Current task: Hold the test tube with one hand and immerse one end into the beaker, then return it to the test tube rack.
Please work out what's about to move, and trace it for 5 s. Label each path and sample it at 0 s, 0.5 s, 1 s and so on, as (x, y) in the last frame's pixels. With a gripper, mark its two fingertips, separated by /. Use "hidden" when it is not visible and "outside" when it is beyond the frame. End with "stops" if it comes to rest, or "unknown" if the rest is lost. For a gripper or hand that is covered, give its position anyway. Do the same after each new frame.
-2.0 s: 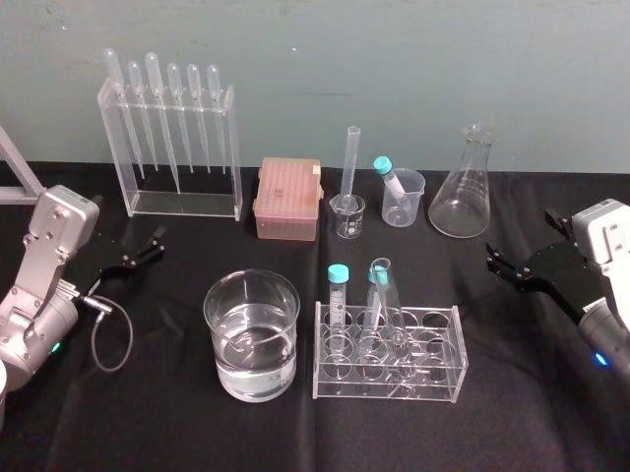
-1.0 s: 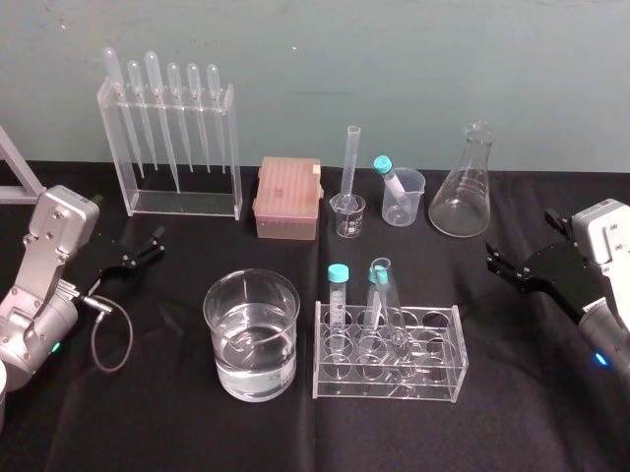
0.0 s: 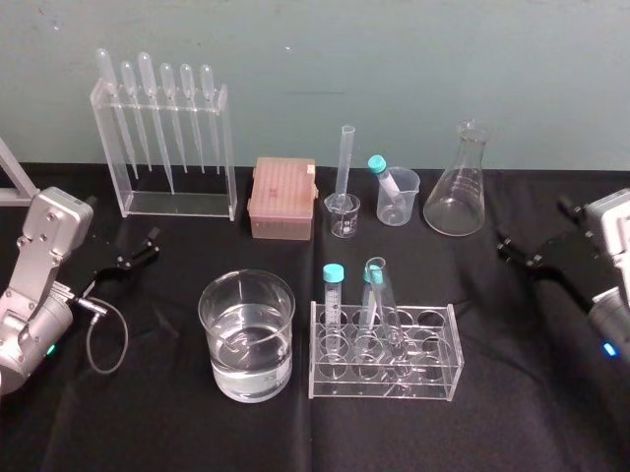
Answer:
robot's right gripper: (501, 223)/(560, 198) (503, 115)/(569, 81) (409, 88)/(471, 40) (372, 150)/(424, 100) (357, 204)/(405, 154) (338, 242)/(384, 192) (339, 273)/(383, 226) (328, 294)/(369, 246) (325, 298)/(366, 251) (326, 295)/(365, 251) (336, 283)/(355, 260)

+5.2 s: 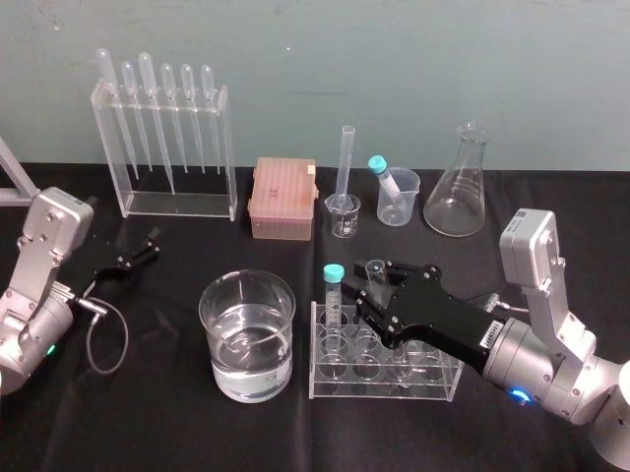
glass test tube: (389, 321) (390, 322) (394, 314) (394, 294) (393, 271) (393, 252) (393, 251) (393, 251) (392, 251) (389, 251) (351, 231)
robot's right gripper: (340, 280)/(353, 265) (344, 278)/(352, 268) (352, 263)/(360, 254) (358, 230)/(367, 221) (360, 196)/(369, 186) (351, 193)/(360, 184) (351, 193)/(360, 183) (352, 193)/(361, 183) (352, 193)/(361, 184) (352, 193)/(361, 184) (347, 167)/(356, 156)

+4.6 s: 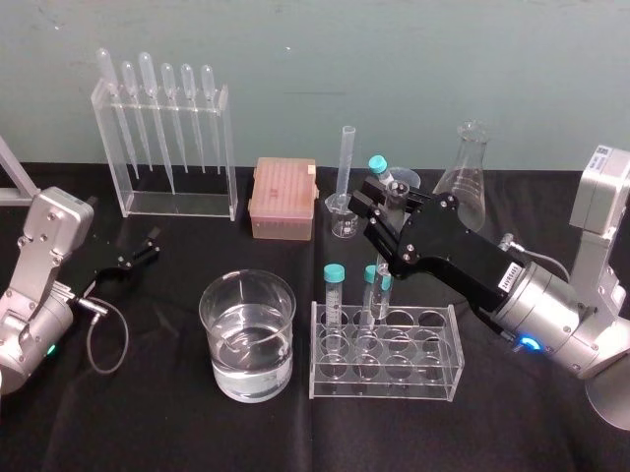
glass test tube: (388, 251) (341, 226) (295, 201) (255, 216) (250, 246) (254, 262) (251, 274) (249, 287) stops
robot's right gripper: (352, 193)/(361, 184) (339, 144)/(348, 133) (259, 119)/(266, 106) (197, 165)/(202, 153) (199, 201)/(204, 191) (217, 211)/(222, 201) (199, 234)/(203, 224) (202, 245)/(206, 236) stops

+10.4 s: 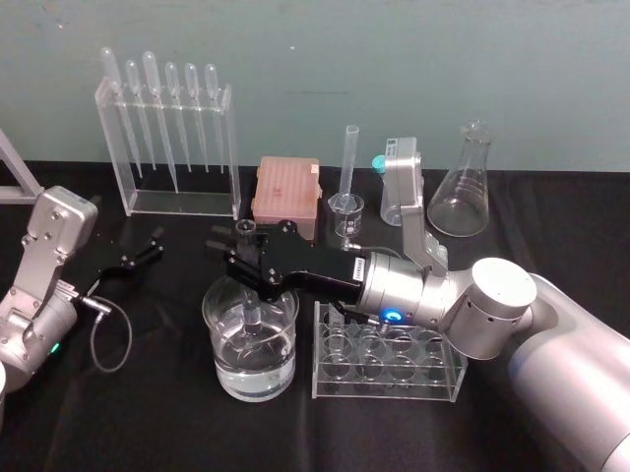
glass test tube: (250, 288) (251, 288) (246, 283) (260, 264) (312, 236) (363, 207) (392, 235) (395, 259) (407, 269) (425, 274) (420, 278)
robot's right gripper: (201, 245)/(205, 235) (201, 245)/(205, 235) (198, 245)/(203, 236) (180, 210)/(185, 198) (217, 160)/(224, 145) (316, 152)/(327, 139) (358, 172)/(370, 163) (364, 192)/(375, 185) (373, 206)/(385, 199) (399, 208)/(410, 201) (388, 215)/(399, 208)

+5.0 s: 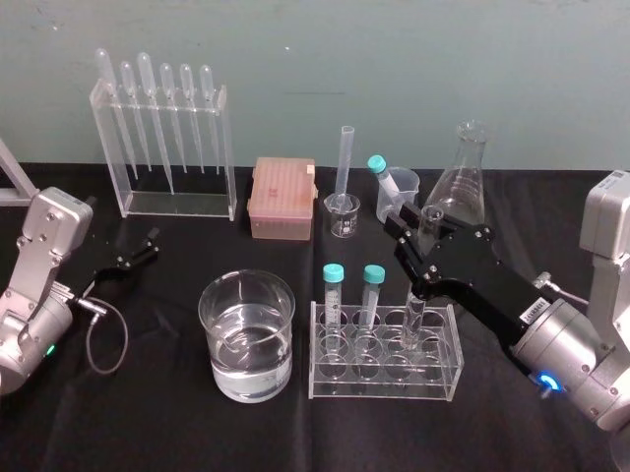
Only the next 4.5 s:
glass test tube: (420, 278) (411, 290) (405, 300) (401, 306) (398, 311) stops
robot's right gripper: (388, 215)/(399, 208) (380, 231)/(390, 224) (371, 240)/(381, 234) (356, 251)/(366, 245) (357, 251)/(366, 245) (347, 254)/(371, 238) (336, 262)/(383, 232) (337, 245)/(387, 210) (484, 194)/(558, 172) (538, 283)/(603, 283)

